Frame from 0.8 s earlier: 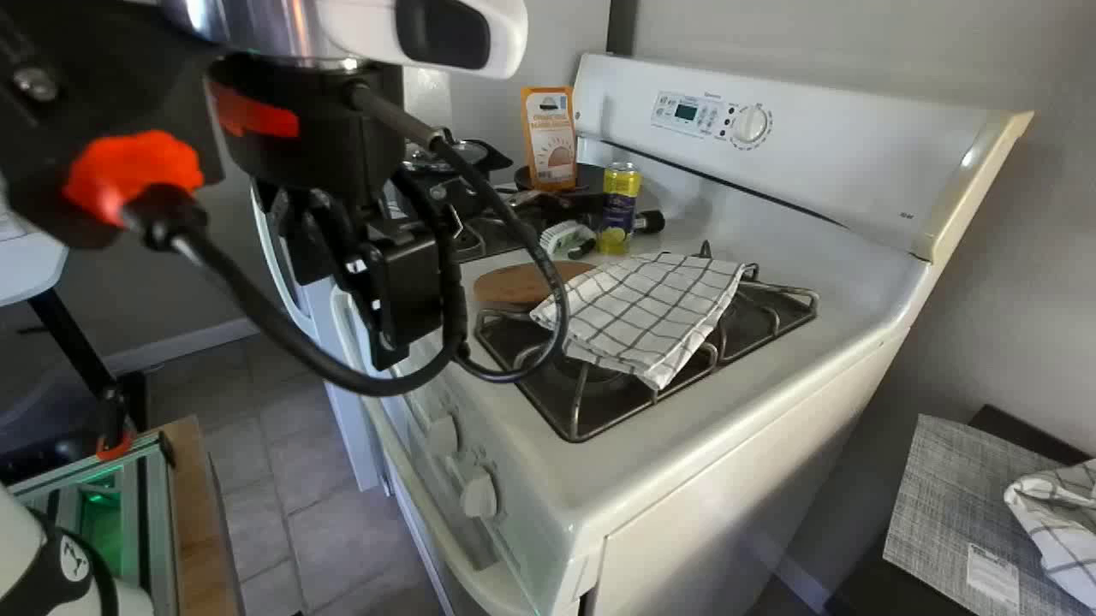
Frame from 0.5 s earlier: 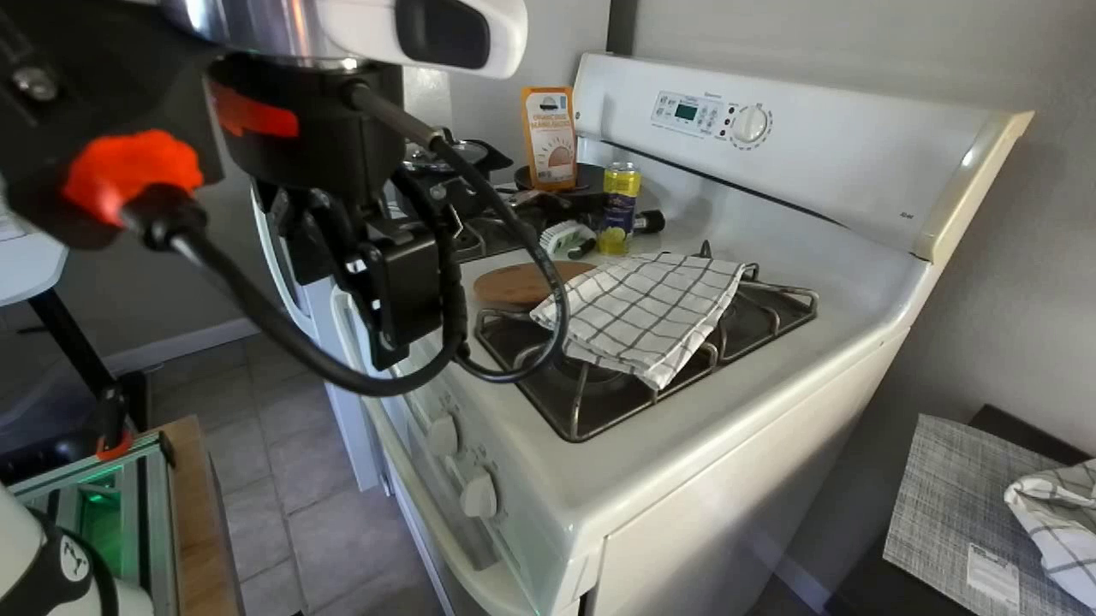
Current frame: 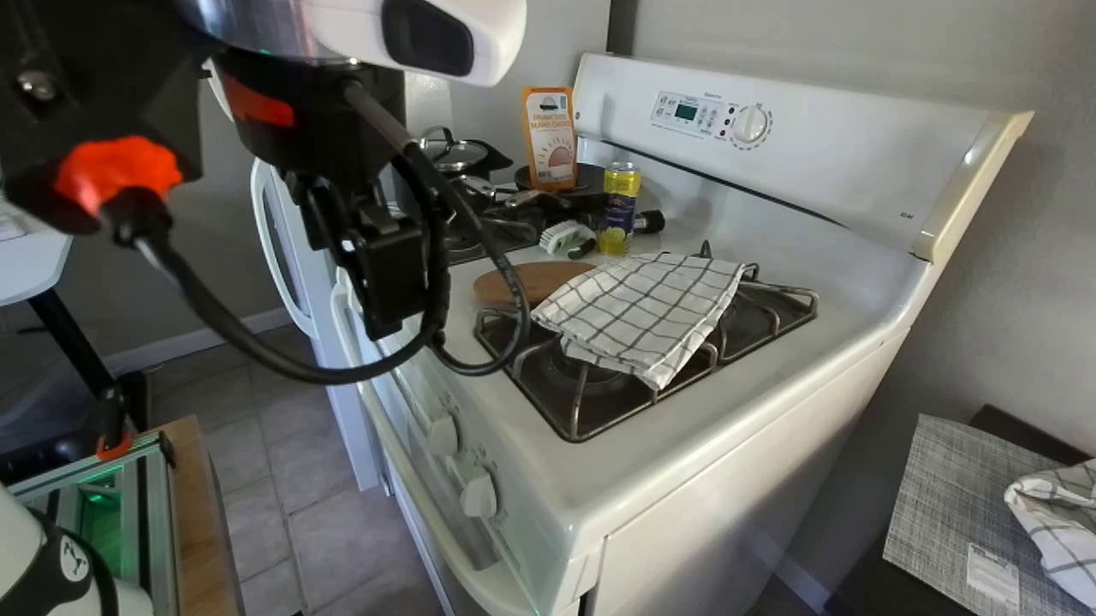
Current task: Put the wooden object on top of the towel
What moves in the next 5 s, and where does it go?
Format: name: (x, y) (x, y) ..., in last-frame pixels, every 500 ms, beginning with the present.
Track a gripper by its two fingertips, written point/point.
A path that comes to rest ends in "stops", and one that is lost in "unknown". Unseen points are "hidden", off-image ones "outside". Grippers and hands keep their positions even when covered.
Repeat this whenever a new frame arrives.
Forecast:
gripper: (385, 333)/(331, 253) (419, 285)/(405, 206) (426, 295)/(422, 216) (468, 293)/(472, 221) (484, 301)/(493, 237) (505, 303)/(513, 243) (520, 320)/(527, 258) (527, 311)/(535, 248) stops

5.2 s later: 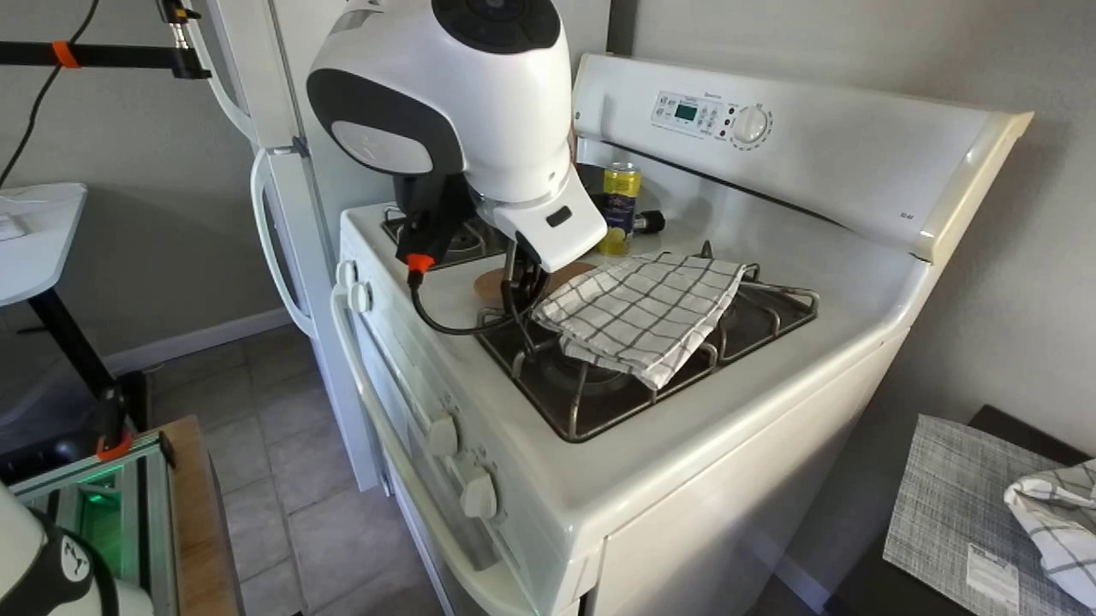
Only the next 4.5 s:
round wooden trivet: (538, 284) (538, 283) (539, 281) (544, 269) (550, 246) (562, 212) (615, 217) (644, 277) (640, 305) (635, 317)
gripper: (524, 305)/(533, 245) (529, 310)/(537, 251) (531, 306)/(539, 260) (538, 290)/(540, 274) (551, 253)/(552, 243) (559, 212)/(559, 201) (607, 216)/(608, 204) (631, 282)/(633, 268) (622, 328)/(626, 314) (592, 382)/(612, 331)

